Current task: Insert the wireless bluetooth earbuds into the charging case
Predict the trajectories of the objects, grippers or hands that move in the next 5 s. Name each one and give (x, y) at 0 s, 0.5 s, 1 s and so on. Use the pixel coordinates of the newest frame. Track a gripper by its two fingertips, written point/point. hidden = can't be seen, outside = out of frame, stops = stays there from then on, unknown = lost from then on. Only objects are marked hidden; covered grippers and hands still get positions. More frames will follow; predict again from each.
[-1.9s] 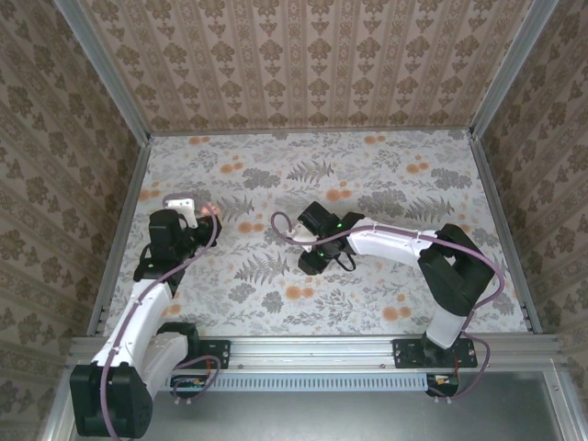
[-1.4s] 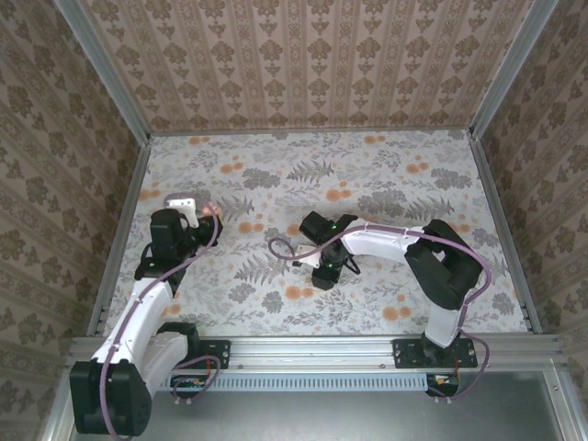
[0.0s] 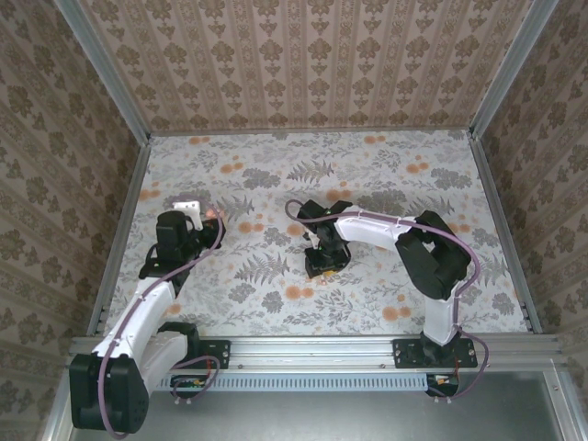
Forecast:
robot's left gripper: (217, 221)/(221, 221) (216, 222)/(220, 222) (216, 222)/(220, 222) (216, 222)/(220, 222) (223, 225)/(227, 225) stops
robot's right gripper: (315, 277)/(325, 274) (310, 280)/(318, 278) (310, 287)/(317, 284) (313, 297)/(320, 293) (321, 281)/(333, 280) (319, 285)/(332, 288) (317, 288)/(330, 291) (307, 279)/(318, 281) (312, 279)/(323, 280) (312, 282)/(322, 283) (308, 283)/(317, 284)

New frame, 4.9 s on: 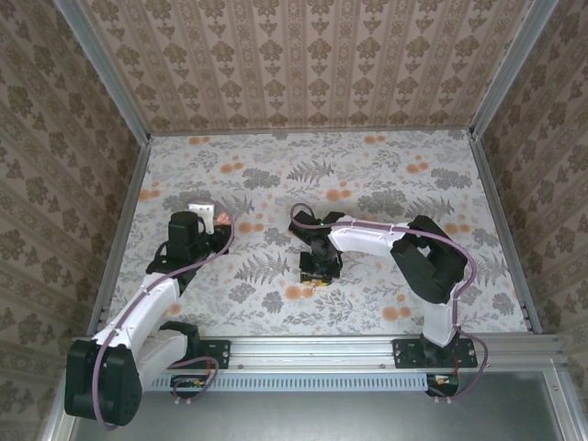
round pink charging case: (222, 220) (222, 220) (221, 220) (251, 223) (282, 234) (298, 239) (300, 239) (302, 239) stops
small pink earbud: (313, 286) (313, 287) (314, 288) hidden hidden hidden hidden hidden hidden hidden (308, 239)
robot's left gripper: (226, 228)/(230, 228) (225, 227)/(230, 227) (225, 228)/(229, 228) (250, 228)/(253, 229) (282, 242)/(284, 244) (296, 246)/(297, 249) (301, 244)/(302, 248) stops
robot's right gripper: (308, 283)/(317, 284) (308, 286)/(316, 286) (310, 285)/(315, 285) (317, 267)/(321, 267) (320, 239)/(325, 239) (311, 236)/(315, 234) (301, 236)/(305, 233) (300, 237)/(304, 234) (299, 239)/(303, 235) (298, 238)/(307, 229) (314, 233)/(330, 211)

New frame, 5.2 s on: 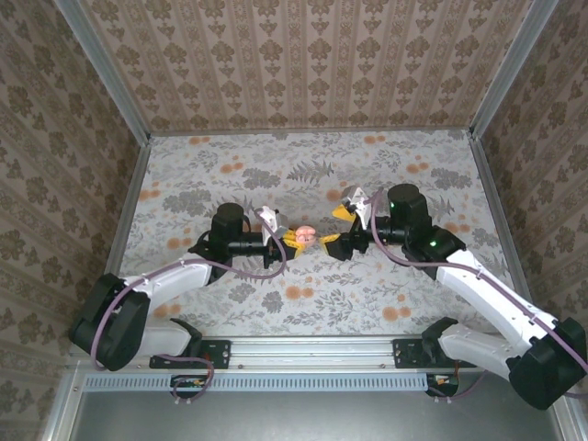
robot's right gripper: (320, 239)/(333, 214) (320, 252)/(322, 230) (315, 258)/(314, 241) (312, 259)/(311, 243) (312, 257)/(312, 240) (328, 251)/(334, 223) (323, 256)/(328, 230) (314, 256)/(314, 235) (310, 254)/(309, 237) (312, 254)/(310, 237) (327, 260)/(326, 241)

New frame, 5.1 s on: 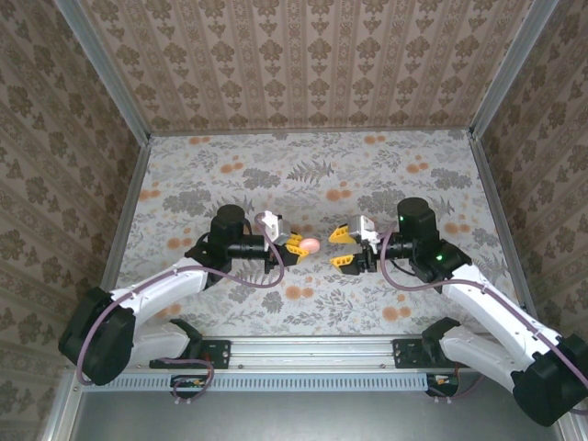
round pink charging case: (310, 245) (311, 245) (311, 245) (310, 245) (310, 246) (311, 247) (317, 250) (322, 247) (322, 240) (322, 233) (324, 231)
robot's left gripper: (308, 247)/(308, 252) (308, 248)/(309, 252) (308, 248)/(309, 252) (308, 248)/(309, 252) (308, 248)/(309, 252) (308, 244)/(309, 256) (304, 229)/(310, 262) (275, 209)/(298, 235) (255, 215)/(281, 235) (250, 212)/(276, 231) (250, 213)/(276, 231)
robot's right gripper: (329, 260)/(330, 240) (326, 261)/(328, 243) (318, 255)/(318, 239) (313, 252)/(312, 238) (312, 249)/(311, 243) (313, 252)/(312, 245) (321, 255)/(320, 248) (326, 250)/(327, 244) (325, 237)/(327, 234) (322, 231)/(325, 229) (324, 229)/(328, 228)

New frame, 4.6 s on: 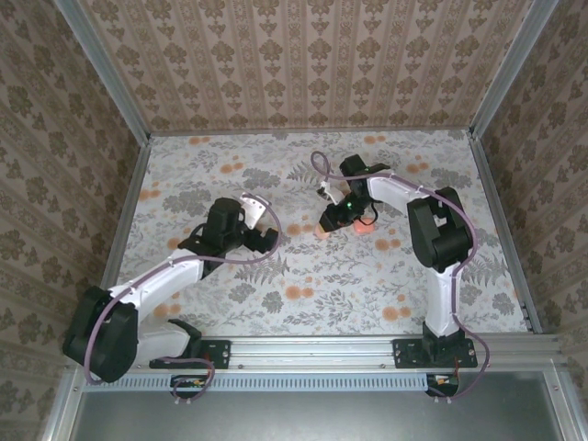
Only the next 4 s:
robot's left gripper: (250, 211)/(276, 229) (250, 213)/(276, 231) (253, 210)/(278, 229) (247, 200)/(275, 218) (177, 188)/(213, 186) (175, 217)/(208, 216) (176, 217)/(208, 216) (170, 212)/(202, 209) (170, 213)/(202, 209)
robot's right gripper: (322, 230)/(326, 229) (323, 229)/(329, 228) (325, 230)/(335, 229) (336, 212)/(349, 208) (384, 205)/(418, 200) (409, 218)/(443, 220) (396, 210)/(429, 209) (391, 201)/(422, 200) (391, 203)/(422, 201)

